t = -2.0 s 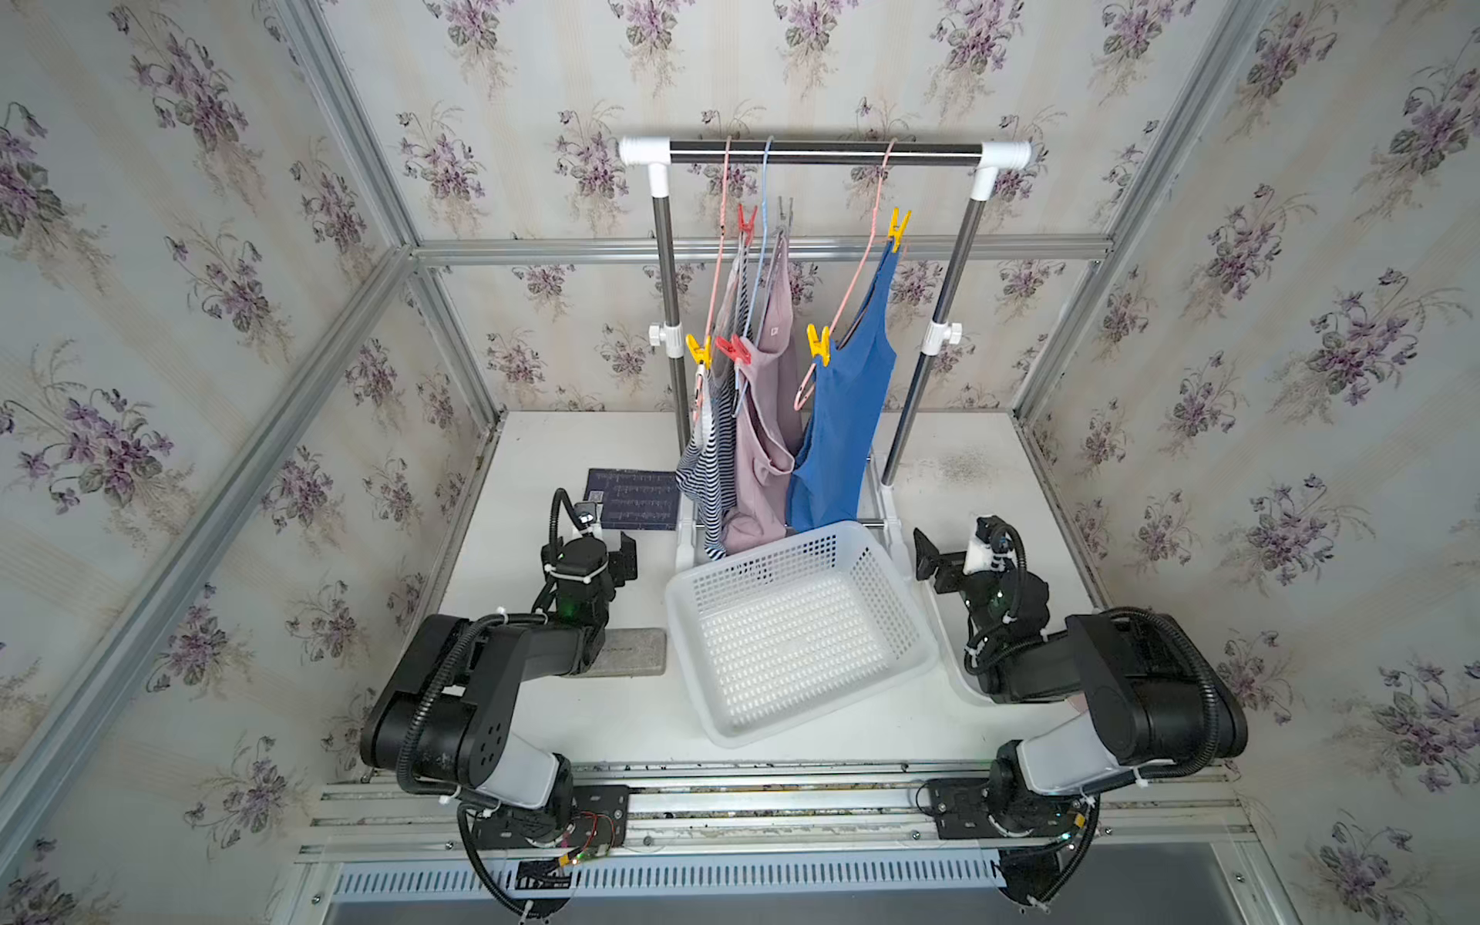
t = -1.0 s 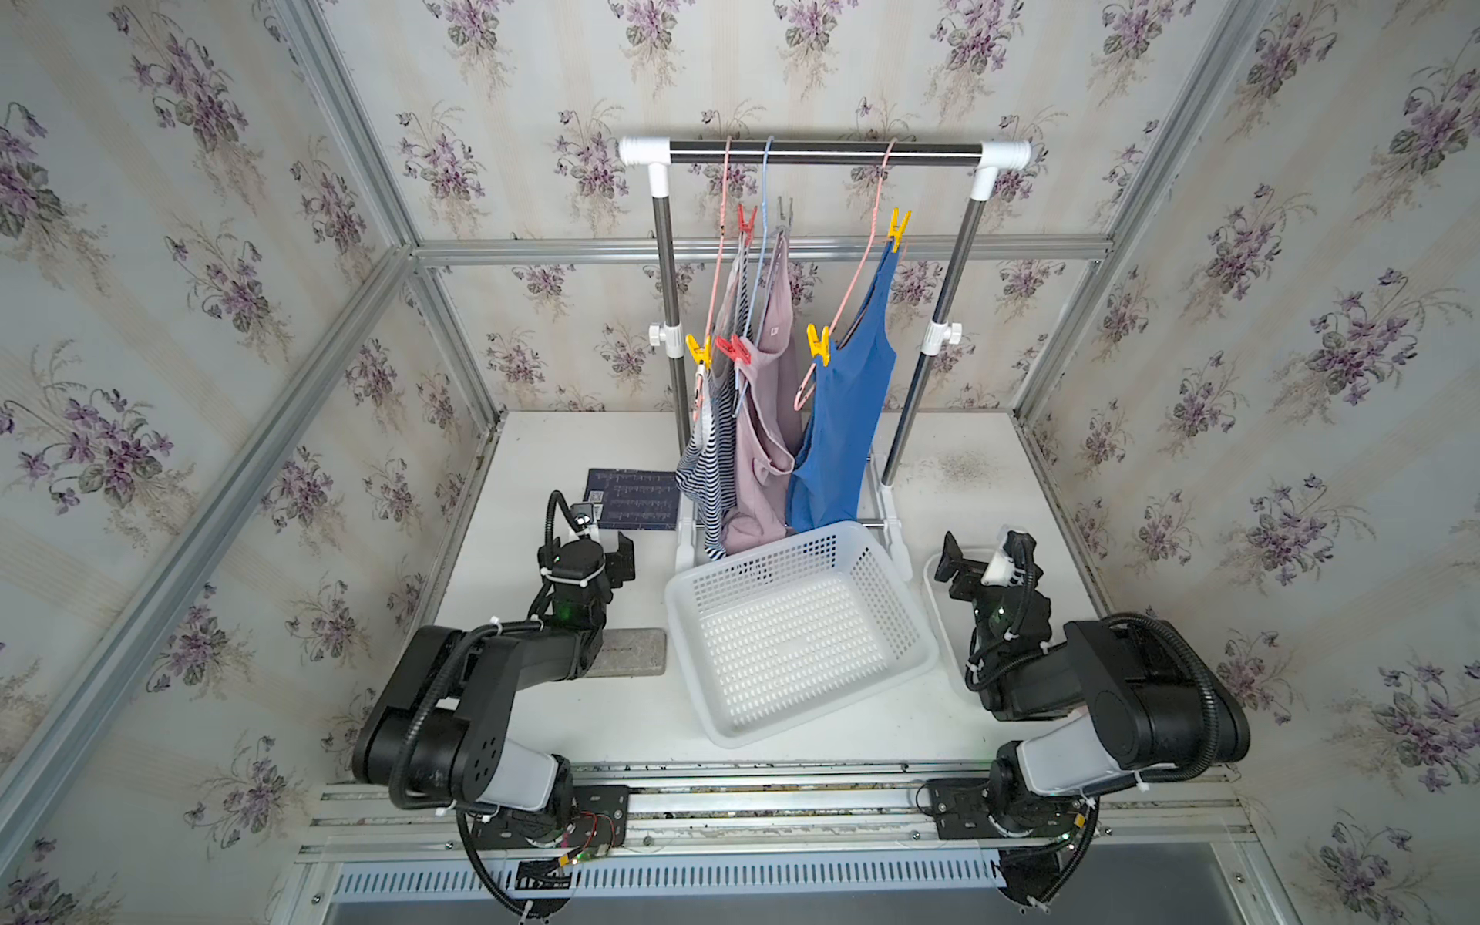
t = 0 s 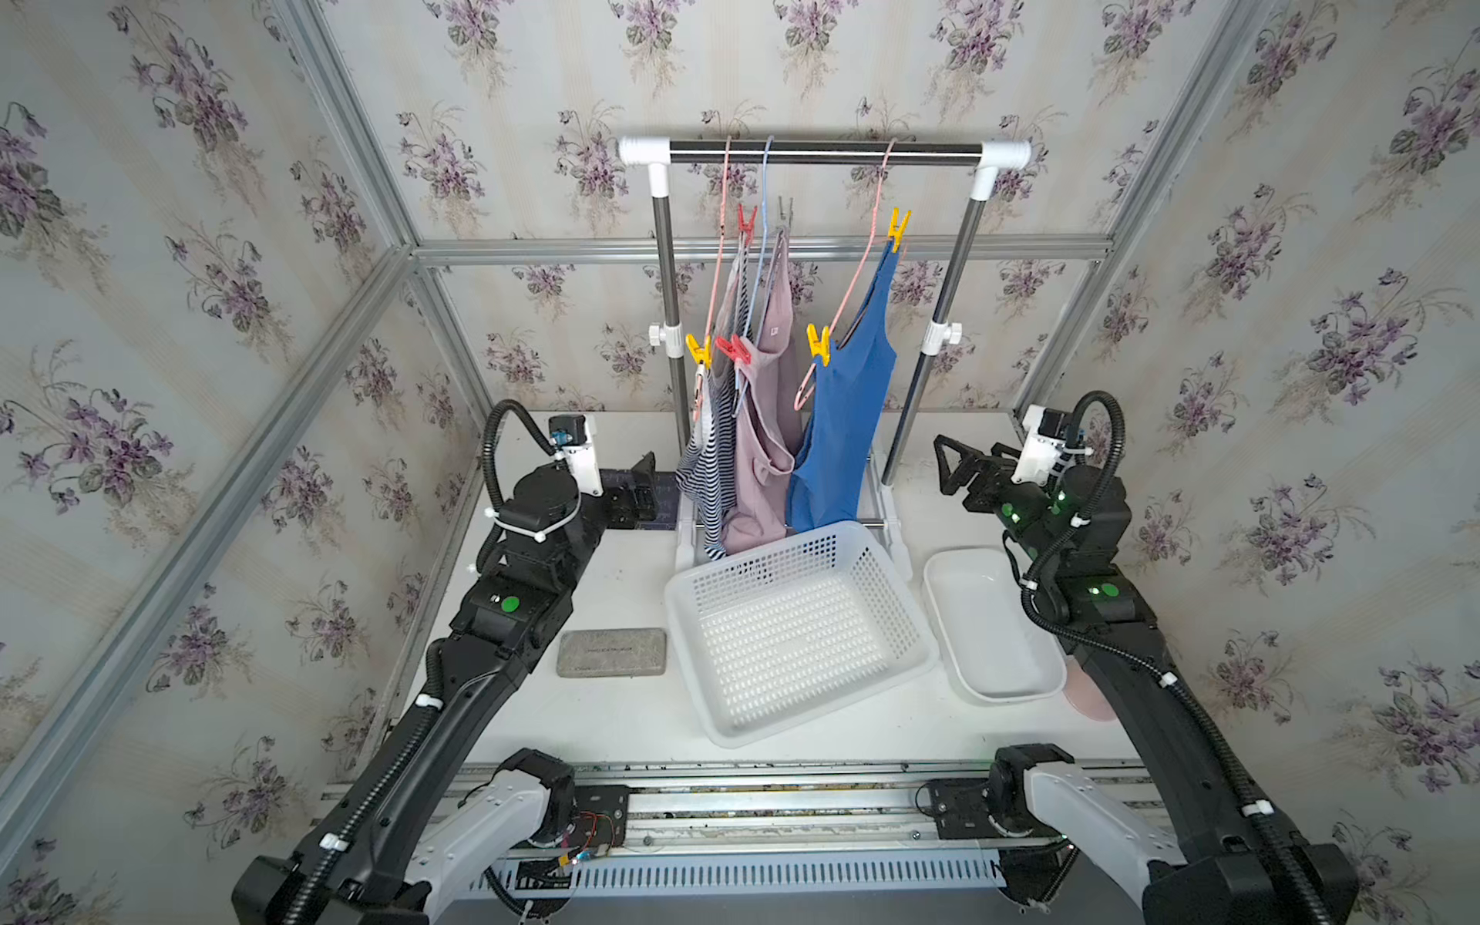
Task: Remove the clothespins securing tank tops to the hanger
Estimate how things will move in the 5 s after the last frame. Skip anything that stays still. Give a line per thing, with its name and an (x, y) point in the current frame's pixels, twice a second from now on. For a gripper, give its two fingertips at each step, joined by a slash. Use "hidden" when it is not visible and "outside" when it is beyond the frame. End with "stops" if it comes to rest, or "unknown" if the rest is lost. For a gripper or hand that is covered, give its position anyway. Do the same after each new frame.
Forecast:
navy and white striped tank top: (715, 444) (715, 444) (715, 444) (715, 444) (715, 444) (715, 444) (712, 437) (705, 412) (689, 412) (666, 408) (647, 405)
pink wire hanger: (721, 305) (721, 305) (721, 305) (721, 305) (721, 305) (721, 305) (719, 303) (689, 273) (654, 277) (626, 277) (580, 254)
red clothespin: (747, 222) (747, 222) (747, 222) (748, 222) (750, 222) (752, 222) (761, 224) (735, 201) (710, 197) (693, 181) (657, 131)
yellow clothespin: (698, 351) (698, 351) (698, 351) (698, 351) (696, 351) (694, 351) (682, 345) (652, 319) (610, 354) (565, 382) (501, 405)
robot's left gripper: (584, 458)/(652, 459) (590, 409)/(661, 419) (601, 403)/(674, 412) (637, 378)/(706, 390) (647, 369)/(714, 380) (668, 369)/(713, 378) (687, 369)/(691, 369) (663, 346)/(666, 346) (630, 376)/(634, 376) (595, 403)/(599, 404) (554, 412)/(558, 413)
robot's right gripper: (939, 440)/(992, 448) (889, 408)/(936, 394) (880, 422)/(932, 407) (854, 425)/(903, 408) (845, 448)/(898, 432) (840, 459)/(891, 443) (853, 465)/(906, 450) (853, 470)/(905, 456) (855, 473)/(906, 458) (848, 494)/(897, 478) (853, 524)/(899, 510)

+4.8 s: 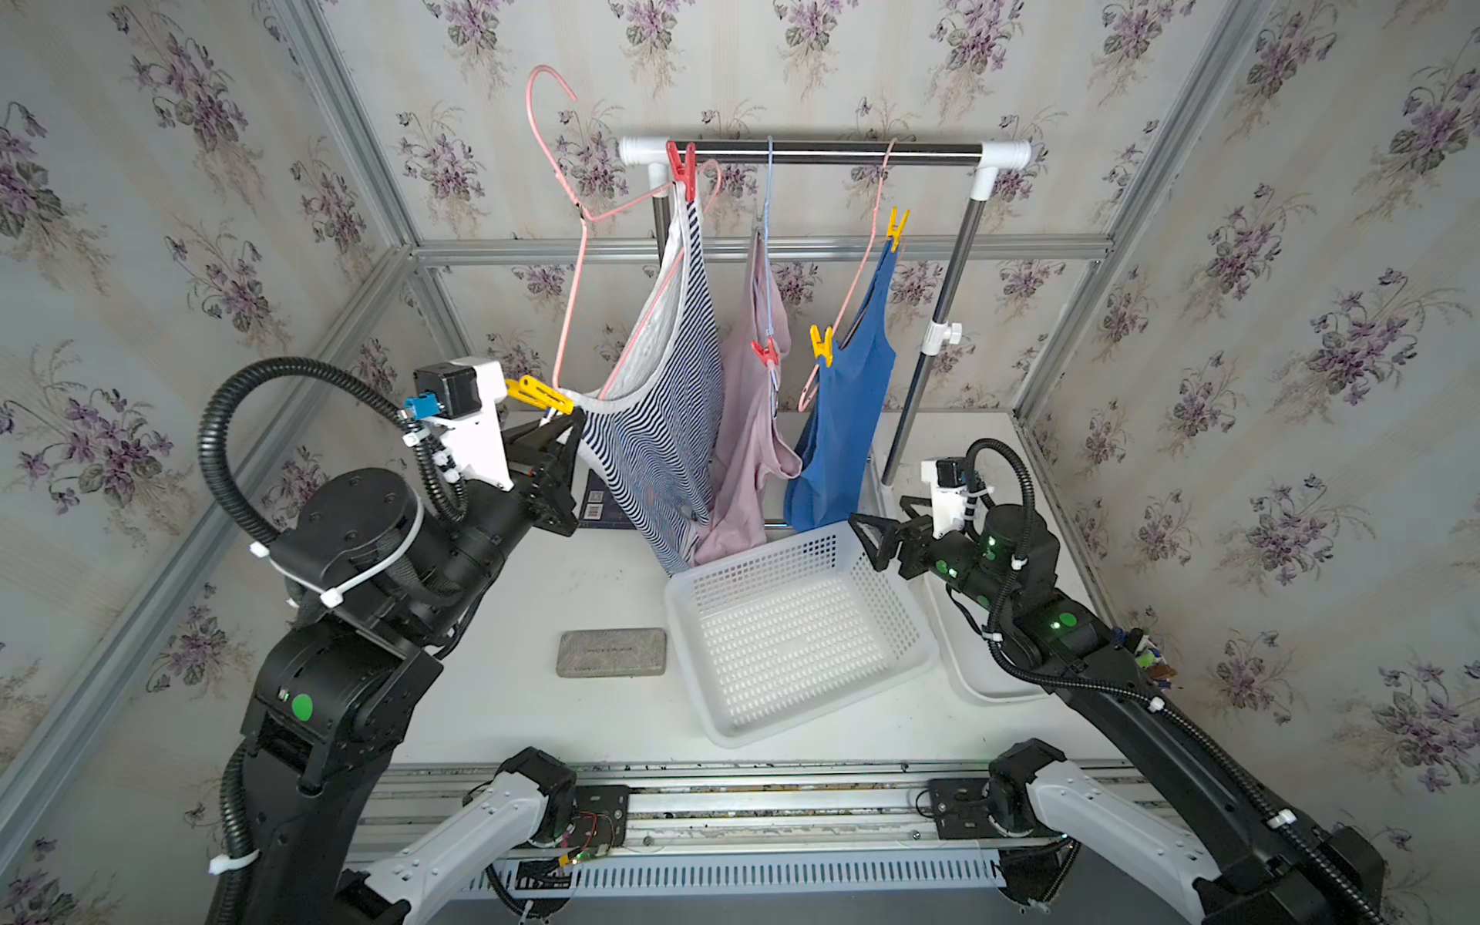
navy and white striped tank top: (657, 407) (631, 402) (630, 417) (675, 448) (747, 508) (787, 532) (791, 550) (788, 576) (796, 586) stops
pink wire hanger: (610, 273) (534, 227) (546, 245) (592, 274) (695, 320) (783, 379) (801, 428) (801, 458) (821, 476) stops
red clothespin: (682, 171) (620, 72) (656, 90) (737, 122) (840, 203) (912, 305) (910, 379) (894, 425) (921, 454) (944, 463) (948, 456)
yellow clothespin: (541, 395) (442, 419) (442, 457) (460, 488) (541, 484) (628, 482) (665, 498) (680, 512) stops
robot's left gripper: (577, 411)/(581, 412) (510, 420)/(514, 421) (470, 455)/(474, 457) (544, 487)/(547, 490) (594, 501)/(596, 504) (670, 502)/(672, 505) (692, 520)/(694, 523) (691, 540)/(693, 542) (708, 553)/(710, 555) stops
robot's right gripper: (852, 516)/(900, 501) (853, 525)/(899, 512) (852, 525)/(897, 512) (855, 527)/(899, 515) (863, 524)/(909, 514) (915, 492)/(958, 491) (948, 452)/(986, 440) (937, 435)/(958, 410) (933, 442)/(945, 395) (937, 470)/(941, 425) (939, 471)/(940, 428)

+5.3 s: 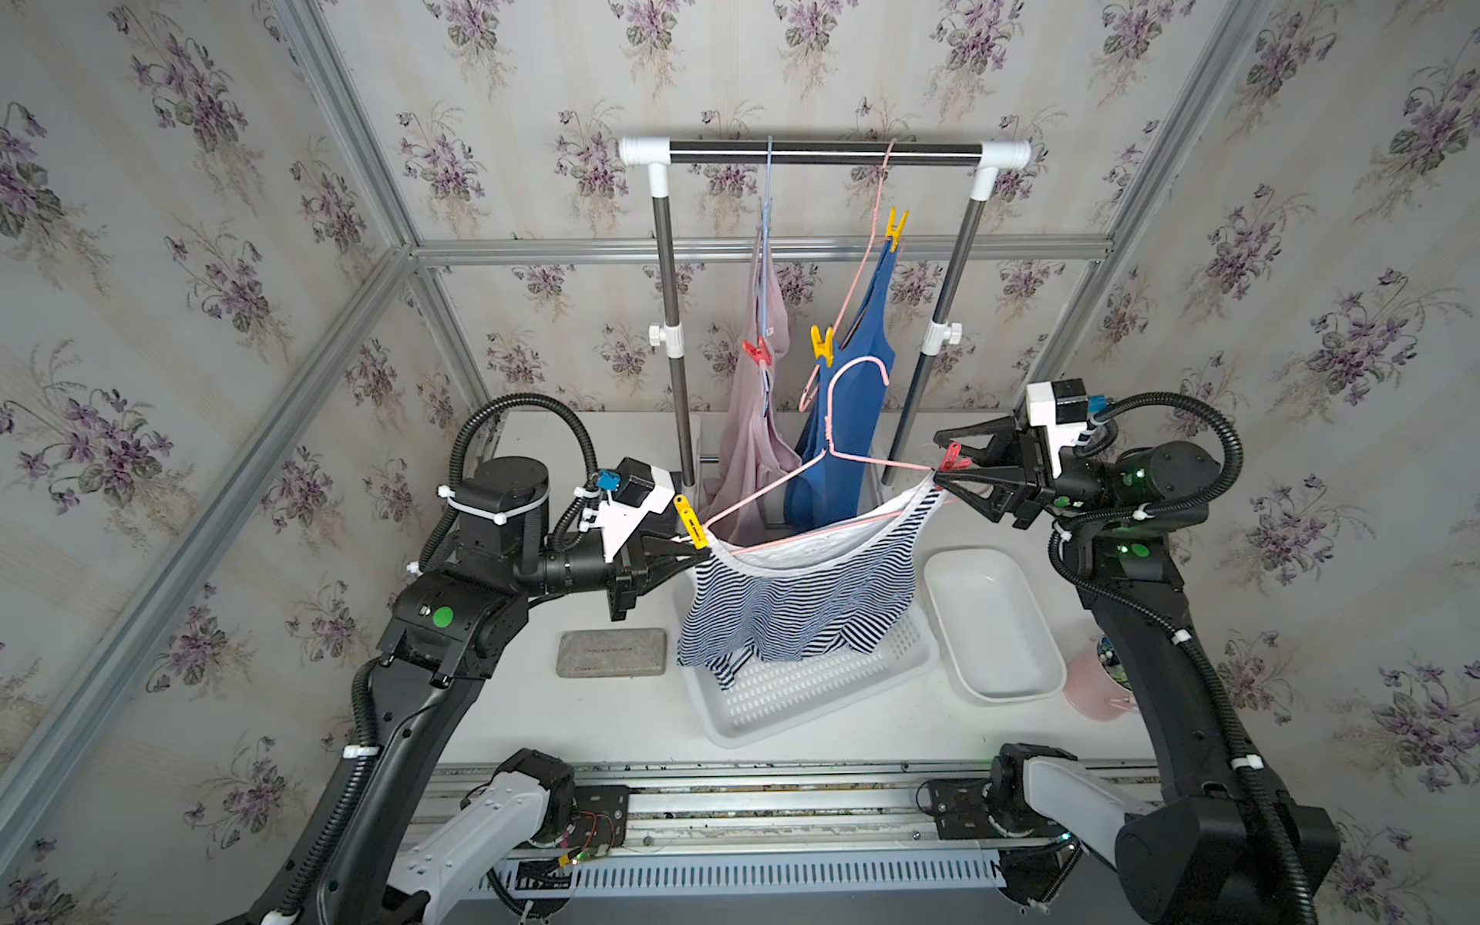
pink wire hanger: (832, 481) (832, 483) (831, 481) (826, 479) (818, 480) (809, 476) (793, 455) (799, 454) (811, 462) (825, 472) (830, 481)
red clothespin: (950, 462) (948, 476) (946, 475) (943, 442) (958, 430) (976, 435) (976, 495) (971, 539) (968, 564) (971, 584) (968, 598)
yellow clothespin: (691, 520) (694, 523) (696, 521) (691, 520) (691, 523) (684, 525) (672, 519) (678, 521) (694, 526) (713, 533) (717, 542)
robot's right gripper: (937, 473)/(936, 437) (935, 459)/(935, 451) (934, 455)/(933, 450) (941, 417)/(941, 413) (959, 395)/(961, 391) (986, 405)/(989, 403) (986, 468)/(989, 468) (983, 515)/(986, 517) (973, 542)/(976, 543) (983, 562)/(985, 564) (976, 578)/(979, 580)

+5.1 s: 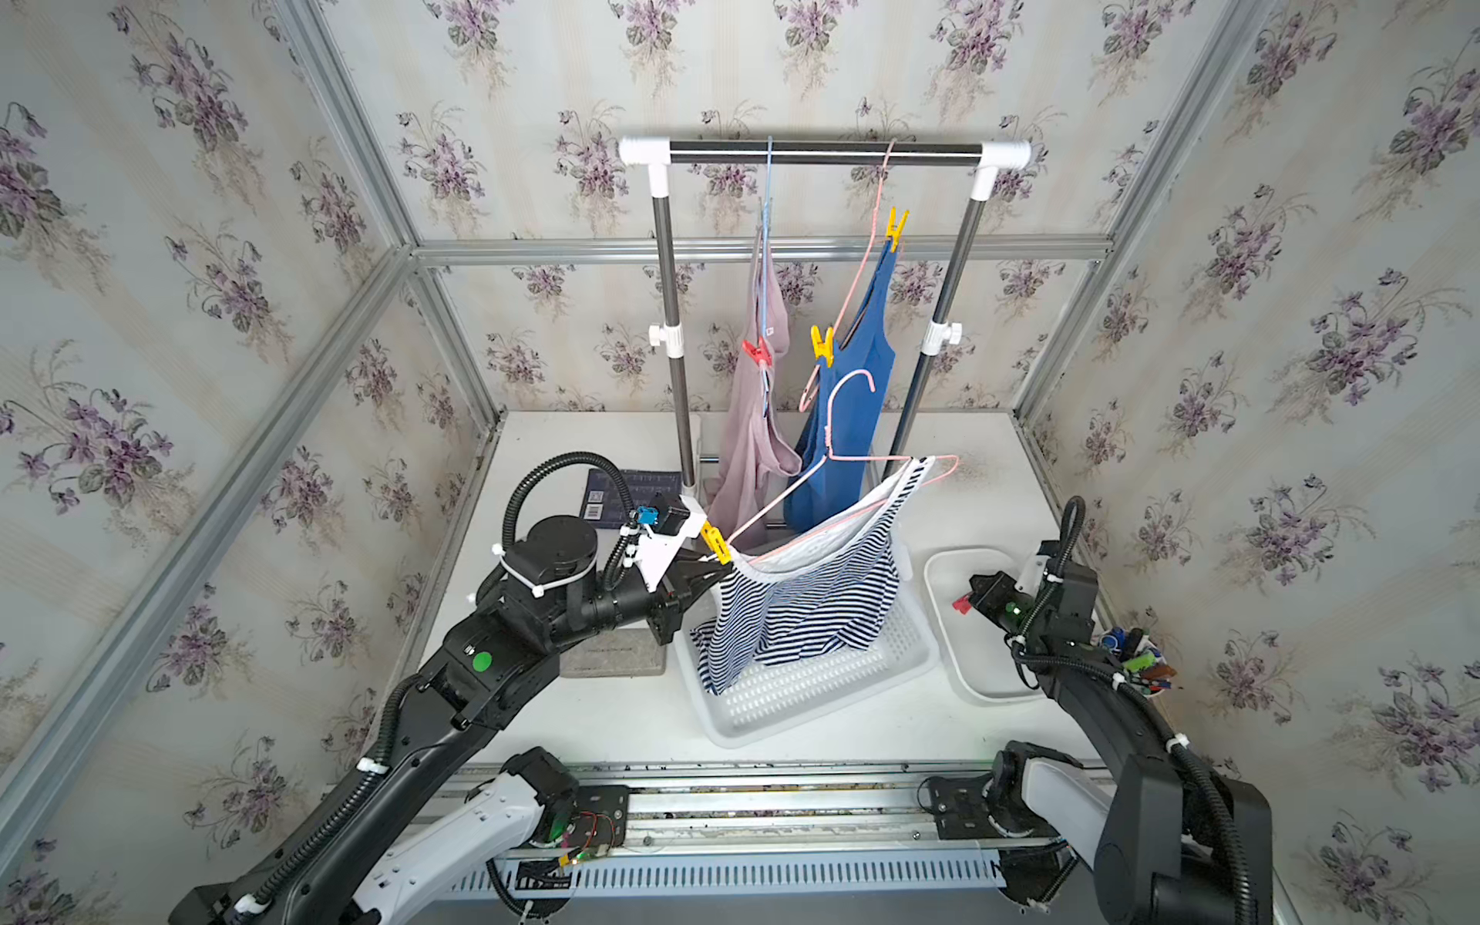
pink wire hanger: (830, 483) (832, 486) (830, 488) (838, 489) (845, 491) (844, 490) (847, 493) (856, 500) (862, 509) (861, 516) (858, 523)
red clothespin: (967, 601) (959, 603) (948, 584) stops
yellow clothespin: (717, 543) (722, 543) (724, 543) (732, 543) (743, 546) (746, 549) (747, 554) (759, 561) (766, 566) stops
robot's left gripper: (729, 565)/(731, 568) (733, 564)/(734, 567) (732, 564)/(734, 567) (739, 564)/(741, 567) (749, 564)/(752, 567) (749, 567)/(752, 570) (751, 571)/(753, 573) (764, 576)/(766, 579) (767, 578)/(769, 581) (755, 568)/(779, 599) (742, 550)/(786, 616)
robot's right gripper: (975, 580)/(978, 582) (964, 588)/(969, 593) (949, 558)/(966, 575) (949, 534)/(968, 552) (974, 481)/(1005, 492) (921, 481)/(948, 466) (878, 487)/(900, 462) (852, 484)/(868, 461) (860, 462)/(875, 448) (860, 462)/(863, 460) (857, 472)/(859, 470)

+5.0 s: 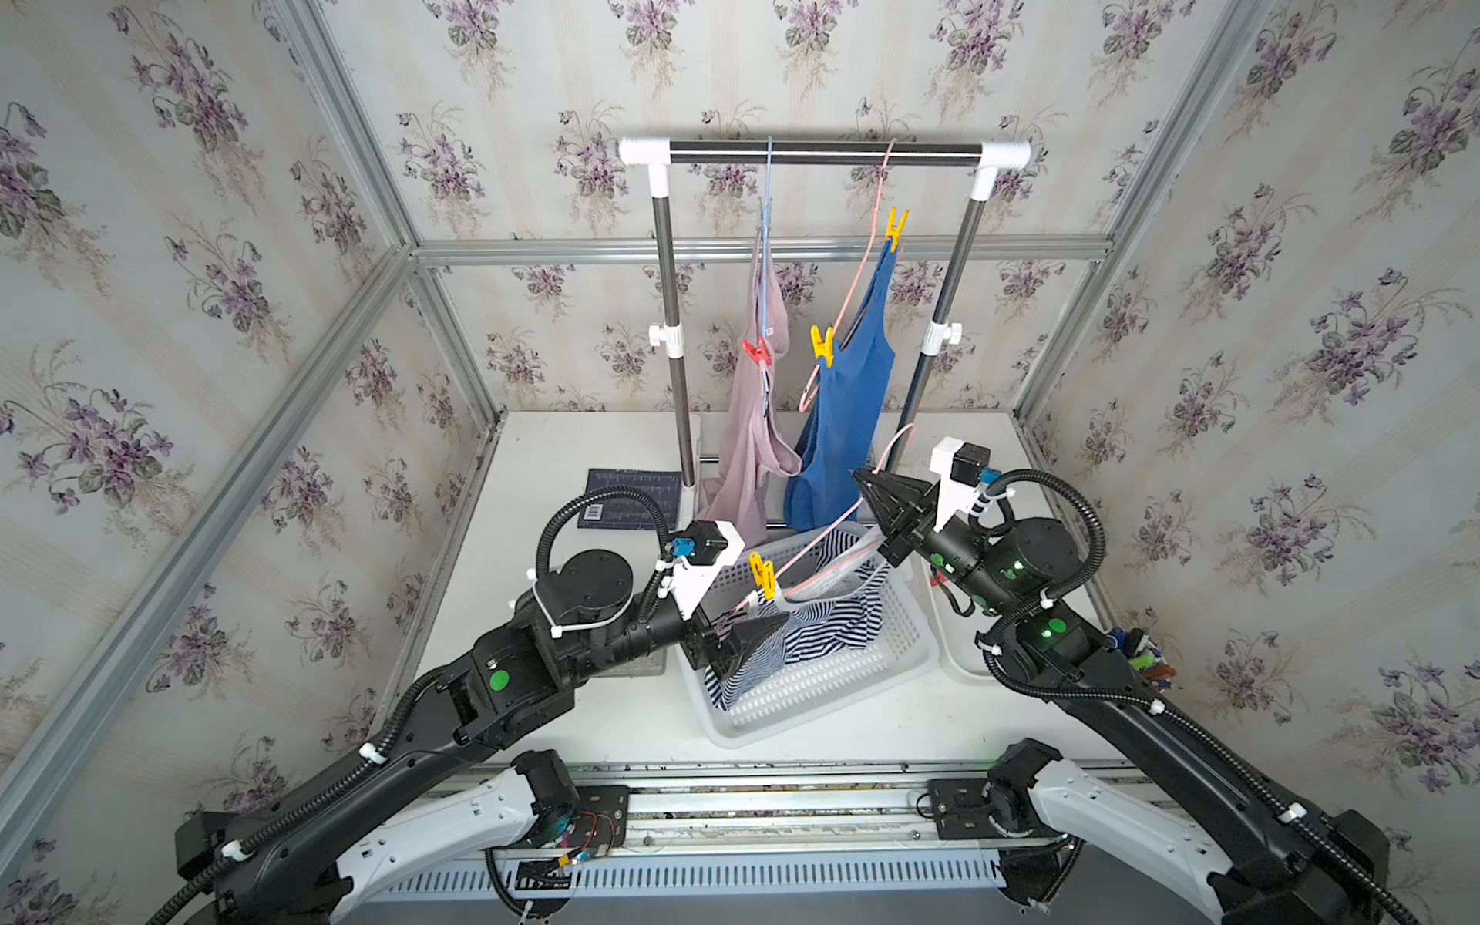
pink wire hanger: (858, 523) (858, 523) (857, 523) (849, 535) (836, 565) (830, 588) (826, 602) stops
yellow clothespin: (763, 576) (764, 575) (767, 575) (763, 574) (749, 567) (750, 570) (761, 576) (779, 576) (797, 561) (814, 545) (818, 530)
robot's left gripper: (742, 550)/(786, 616) (765, 540)/(795, 579) (787, 557)/(793, 565) (774, 555)/(781, 563) (756, 542)/(764, 550) (759, 545)/(767, 552) (767, 552)/(775, 559) (788, 547)/(794, 555) (822, 521)/(826, 529) (833, 519)/(837, 527) (835, 523)/(841, 535)
robot's right gripper: (857, 472)/(859, 470) (864, 469)/(866, 467) (866, 467)/(869, 465) (859, 474)/(861, 472) (823, 505)/(825, 503) (818, 524)/(820, 523) (809, 531)/(837, 522) (840, 554)/(853, 529) (834, 561)/(834, 528) (823, 561)/(819, 529) (818, 551)/(817, 539)

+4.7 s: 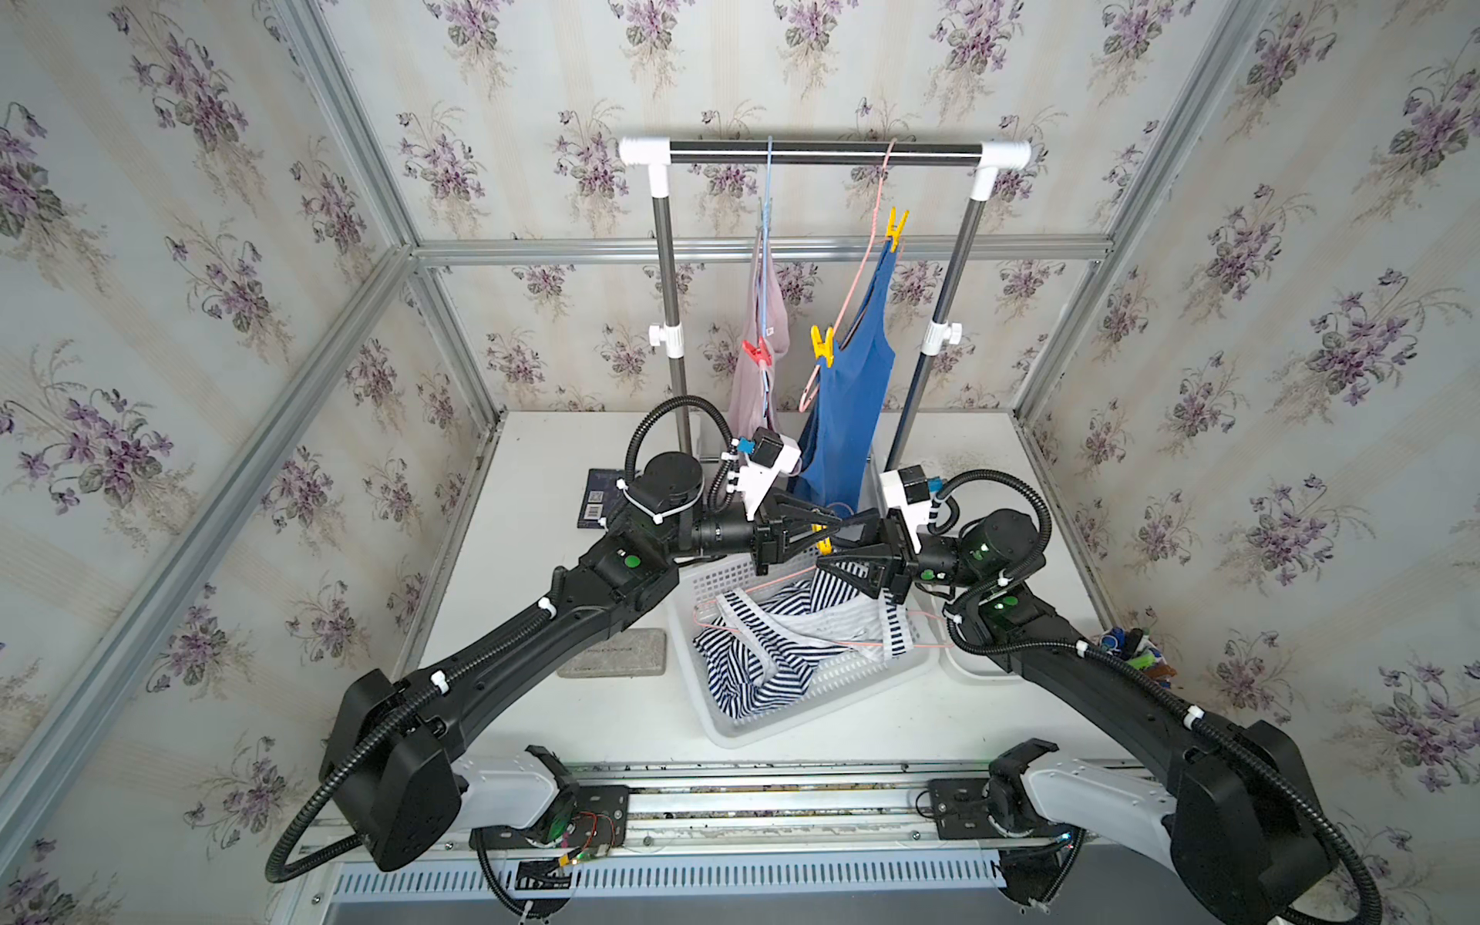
yellow clothespin: (821, 539) (816, 525) (846, 534) (941, 548) (954, 564) (962, 579) (962, 587) hidden hidden hidden hidden
robot's left gripper: (835, 520)/(838, 527) (833, 516)/(847, 547) (790, 511)/(825, 553) (748, 538)/(794, 568) (750, 547)/(797, 582) (756, 552)/(798, 585) (758, 552)/(797, 584) (761, 553)/(795, 579) (784, 543)/(817, 564) (821, 558)/(839, 563) (815, 560)/(834, 562)
robot's right gripper: (818, 559)/(815, 532) (817, 546)/(817, 544) (844, 548)/(846, 544) (931, 556)/(934, 558) (949, 570)/(953, 573) (957, 593)/(961, 597) (956, 598)/(962, 603) (948, 590)/(965, 603) stops

